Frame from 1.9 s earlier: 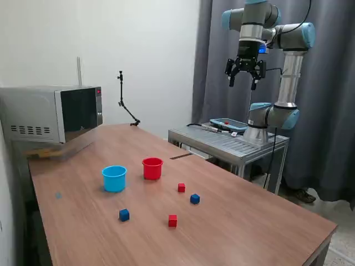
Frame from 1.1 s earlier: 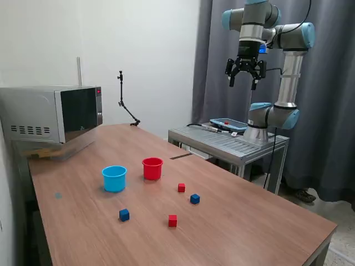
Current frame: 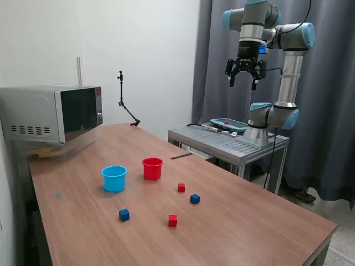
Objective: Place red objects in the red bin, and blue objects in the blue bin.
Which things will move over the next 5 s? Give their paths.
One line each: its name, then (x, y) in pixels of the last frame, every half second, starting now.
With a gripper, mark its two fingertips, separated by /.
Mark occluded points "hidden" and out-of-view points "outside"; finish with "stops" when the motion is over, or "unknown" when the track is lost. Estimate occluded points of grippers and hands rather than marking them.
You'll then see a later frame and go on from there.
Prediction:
robot gripper: (231, 86)/(253, 90) (231, 85)/(253, 89) (231, 86)/(253, 90) (233, 86)/(255, 89) (232, 88)/(255, 91) (222, 91)/(244, 95) (199, 104)/(221, 109) (179, 119)/(202, 126) (166, 135)/(189, 143) (155, 150)/(178, 160) (145, 165)/(165, 176)

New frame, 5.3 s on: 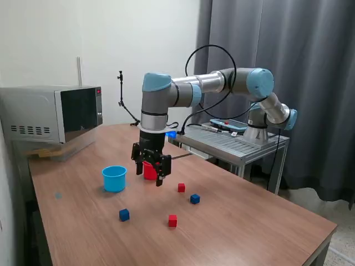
robot gripper: (139, 174)/(158, 185) (130, 180)/(146, 192) (129, 194)/(145, 206) (124, 196)/(138, 209) (120, 196)/(134, 208) (119, 198)/(133, 211) (120, 202)/(134, 215) (120, 205)/(134, 217) (120, 206)/(134, 219) stops

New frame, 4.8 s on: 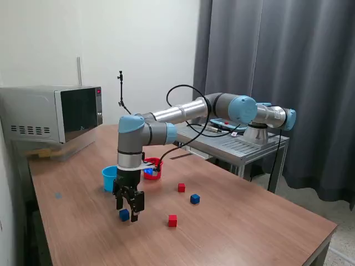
blue cube: (124, 215) (124, 213) (123, 211) (120, 199) (114, 175) (113, 165) (117, 159) (122, 161) (120, 163) (118, 163) hidden
robot gripper: (119, 208)/(134, 221) (120, 209)/(130, 219) (120, 210)/(127, 216) (118, 200)/(122, 204) (113, 175)/(116, 180) (113, 166)/(115, 170) (116, 160)/(118, 163) (121, 162)/(123, 165) (120, 164)/(121, 167) (118, 164)/(119, 167) (116, 158)/(120, 168)

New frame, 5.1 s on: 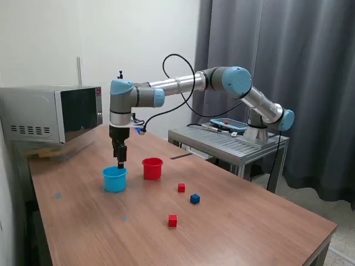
robot gripper: (116, 157)/(120, 168) (131, 147)/(138, 158) (155, 150)/(165, 162) (176, 162)/(190, 174) (191, 175)/(207, 188) (196, 181)/(211, 194) (193, 184)/(208, 196) (187, 183)/(202, 194) (184, 184)/(201, 195) (185, 186)/(203, 197) (187, 190)/(204, 200)

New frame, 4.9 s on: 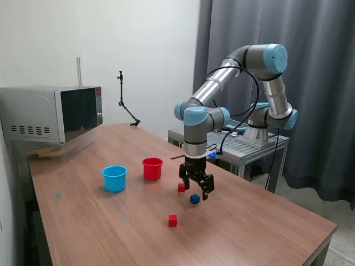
blue cube: (195, 199) (195, 199) (195, 199) (195, 199) (196, 199) (193, 197) (181, 189) (159, 171) (140, 156) (132, 155) (127, 157)
robot gripper: (187, 189)/(204, 199) (187, 193)/(205, 203) (187, 193)/(205, 204) (190, 196)/(203, 204) (193, 199)/(200, 204) (191, 199)/(196, 202) (179, 190)/(184, 194) (158, 173)/(161, 177) (139, 157)/(142, 161) (131, 155)/(134, 159) (126, 158)/(129, 161)

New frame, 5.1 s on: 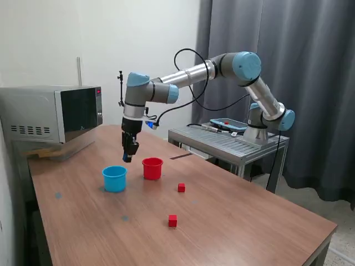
blue cube: (126, 157) (121, 161) (119, 168) (117, 176) hidden hidden hidden hidden hidden hidden hidden
robot gripper: (125, 158)/(128, 162) (120, 162)/(122, 166) (118, 162)/(121, 167) (116, 160)/(120, 168) (128, 159)/(136, 168) (140, 158)/(152, 168) (151, 156)/(168, 167) (170, 177)/(190, 188) (173, 190)/(194, 202) (166, 199)/(186, 211) (168, 201)/(185, 214)

